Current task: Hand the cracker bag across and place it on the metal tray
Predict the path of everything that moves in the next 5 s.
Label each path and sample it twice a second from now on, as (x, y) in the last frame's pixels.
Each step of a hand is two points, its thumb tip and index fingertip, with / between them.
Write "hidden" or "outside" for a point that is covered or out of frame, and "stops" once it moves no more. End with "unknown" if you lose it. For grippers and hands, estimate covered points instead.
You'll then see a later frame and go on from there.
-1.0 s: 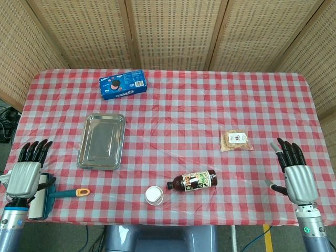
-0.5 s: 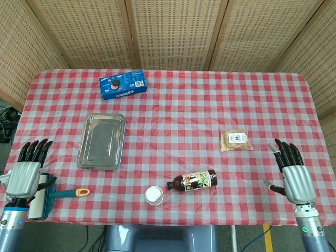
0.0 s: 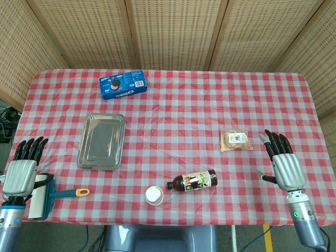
clear cracker bag: (236, 140) (236, 140) (236, 140) (236, 141) (235, 143) (222, 138) (184, 133) (162, 137) (150, 150) (147, 155) (147, 155)
left robot hand: (54, 175)/(48, 139) (51, 174)/(46, 137) (51, 173)/(46, 137) (50, 172)/(44, 135) (51, 172)/(45, 135) (50, 171)/(43, 134) (49, 171)/(41, 134) (50, 172)/(42, 134) (51, 173)/(44, 135) (54, 173)/(48, 137) (60, 175)/(56, 138)
right robot hand: (257, 172)/(259, 135) (241, 155)/(237, 119) (235, 152)/(231, 121) (235, 153)/(230, 125) (233, 151)/(232, 129) (222, 147)/(219, 124) (186, 140)/(179, 116) (166, 141)/(155, 112) (180, 140)/(167, 105) (222, 141)/(218, 104) (258, 165)/(263, 129)

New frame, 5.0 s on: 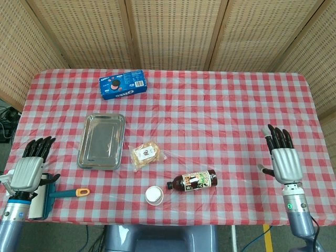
clear cracker bag: (147, 155) (147, 155) (147, 155) (147, 155) (149, 154) (152, 153) (150, 149) (134, 137) (111, 135) (103, 140) (103, 143)
left robot hand: (60, 175)/(56, 138) (75, 164)/(74, 127) (106, 152)/(122, 120) (124, 161)/(148, 135) (133, 165)/(160, 141) (139, 163)/(164, 140) (140, 157)/(160, 140) (124, 146)/(141, 126) (101, 145)/(116, 123) (92, 150)/(106, 125) (89, 152)/(103, 120)
right robot hand: (258, 165)/(263, 129) (264, 167)/(272, 130) (268, 166)/(279, 128) (272, 163)/(287, 126) (275, 163)/(291, 125) (275, 163)/(292, 125) (274, 163)/(291, 126) (274, 164)/(291, 126) (272, 164)/(288, 127) stops

